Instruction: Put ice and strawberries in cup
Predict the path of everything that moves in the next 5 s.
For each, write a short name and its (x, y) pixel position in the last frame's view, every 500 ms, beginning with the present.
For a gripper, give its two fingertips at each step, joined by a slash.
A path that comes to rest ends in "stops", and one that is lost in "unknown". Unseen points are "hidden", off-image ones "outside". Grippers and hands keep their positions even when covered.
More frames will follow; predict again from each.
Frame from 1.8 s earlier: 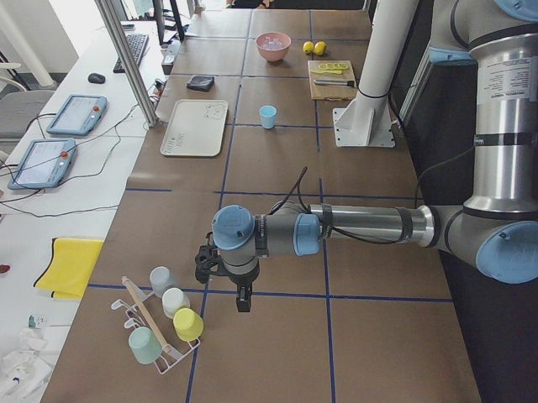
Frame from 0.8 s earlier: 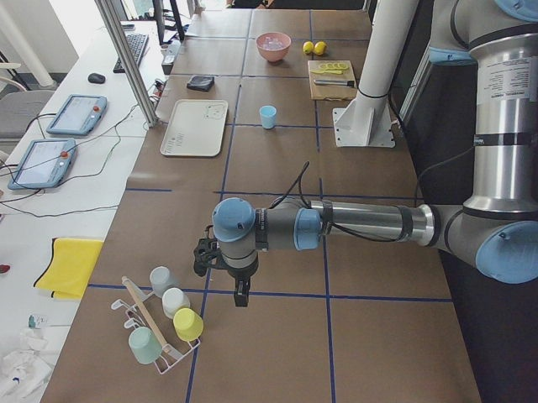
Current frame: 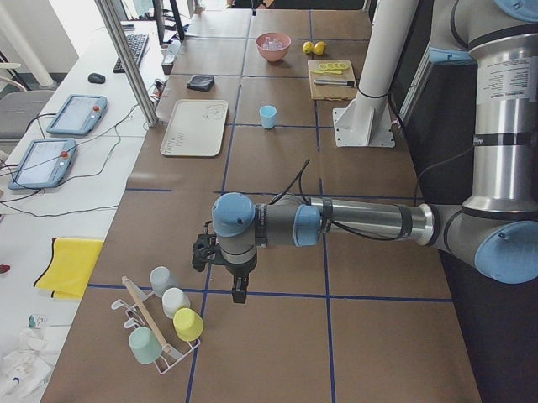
clear ice cube: (270, 41) (270, 41) (270, 41) (270, 41) (270, 41) (270, 41) (270, 41) (270, 41) (270, 41) (271, 34) (272, 25)
robot's right gripper: (256, 15)/(256, 9) (257, 28)/(256, 22) (266, 36)/(265, 31) (270, 39)/(269, 34) (270, 41)/(269, 36) (270, 42)/(269, 37) (271, 42)/(270, 38) (271, 43)/(270, 39) (271, 43)/(270, 40) (271, 42)/(271, 40) (273, 31)/(272, 29)

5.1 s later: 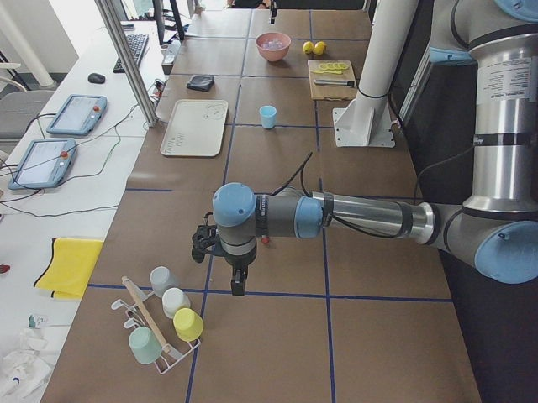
clear ice cube: (272, 23) (270, 36) (267, 49) (264, 63) (265, 78) (266, 94) (266, 107) hidden hidden hidden hidden
robot's right gripper: (273, 27)/(273, 26) (270, 18)/(270, 16) (263, 31)/(262, 28) (264, 60)/(264, 58) (265, 89)/(265, 86) (266, 105)/(266, 102) (267, 108)/(267, 105) (268, 109)/(267, 104) (268, 109)/(267, 104) (264, 101)/(262, 90) (258, 70)/(258, 59)

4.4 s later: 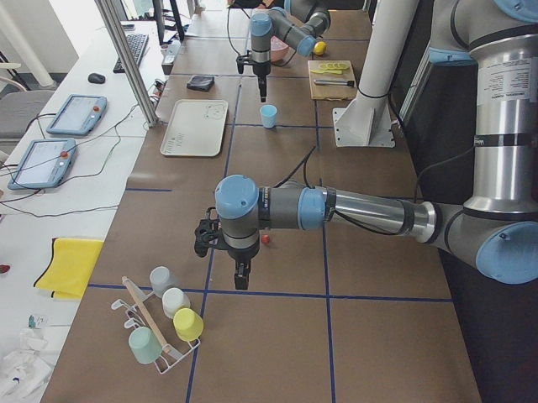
robot's left gripper: (244, 284)/(248, 253) (245, 282)/(249, 251) (250, 278)/(254, 247) (253, 272)/(256, 242) (256, 266)/(259, 236) stops
robot's right gripper: (265, 104)/(264, 94) (259, 76)/(258, 66) (263, 46)/(260, 36) (265, 28)/(260, 19) (273, 25)/(267, 17) (273, 35)/(268, 27) (275, 43)/(270, 34) (278, 44)/(273, 35) (280, 46)/(275, 37) stops

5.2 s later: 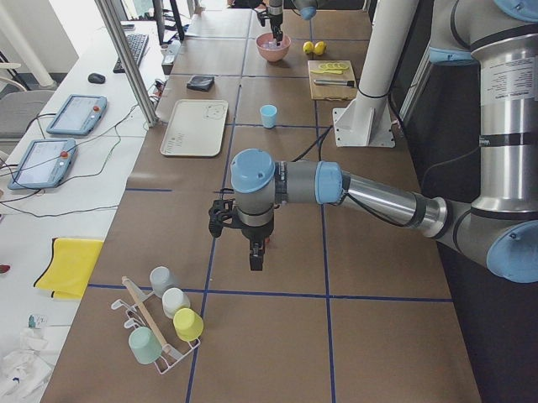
clear ice cube: (278, 44) (278, 44) (278, 44) (279, 37) (280, 30) (278, 23) (270, 19) (268, 27) (269, 37) (269, 62) (268, 82)
robot's left gripper: (258, 267)/(261, 237) (258, 267)/(261, 237) (258, 266)/(261, 236) (258, 266)/(261, 236) (258, 266)/(261, 236) (258, 266)/(261, 236) (259, 267)/(262, 237) (260, 262)/(263, 234) (261, 255)/(264, 229) (259, 250)/(263, 224) (259, 250)/(263, 224)
robot's right gripper: (280, 46)/(276, 40) (279, 46)/(276, 41) (279, 46)/(277, 41) (279, 44)/(277, 42) (281, 39)/(280, 37) (281, 25)/(280, 23) (273, 20)/(272, 19) (266, 26)/(265, 24) (270, 39)/(269, 37) (271, 63)/(271, 62) (269, 89)/(268, 86)

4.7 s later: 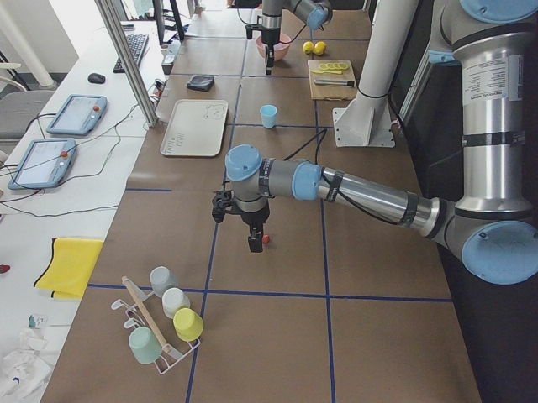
clear ice cube: (269, 74) (267, 87) (265, 100) hidden hidden hidden hidden hidden hidden hidden hidden
robot's right gripper: (270, 72)/(269, 70) (268, 96)/(268, 93) (265, 106)/(264, 103) (265, 107)/(265, 104) (267, 108)/(267, 105) (268, 108)/(267, 105) (268, 110)/(267, 100) (266, 91)/(264, 81) (261, 58)/(257, 48) (260, 43)/(254, 35) (262, 39)/(256, 31)

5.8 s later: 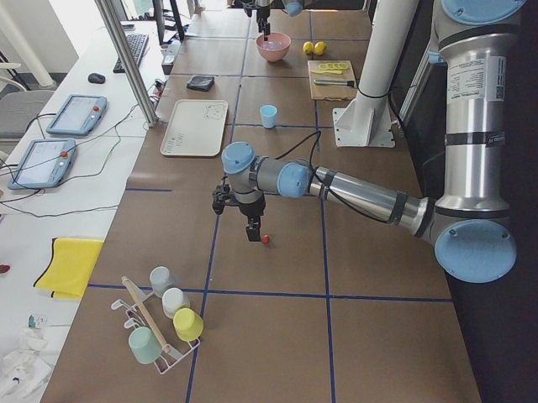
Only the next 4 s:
clear ice cube: (273, 46) (273, 46) (273, 46) (273, 46) (274, 43) (275, 38) (275, 33) (274, 39) (272, 51)
robot's right gripper: (267, 42)/(262, 34) (273, 46)/(267, 39) (275, 48)/(270, 41) (275, 48)/(271, 42) (275, 48)/(272, 44) (274, 47)/(272, 45) (277, 38)/(276, 36) (273, 33)/(272, 31) (272, 51)/(271, 49)

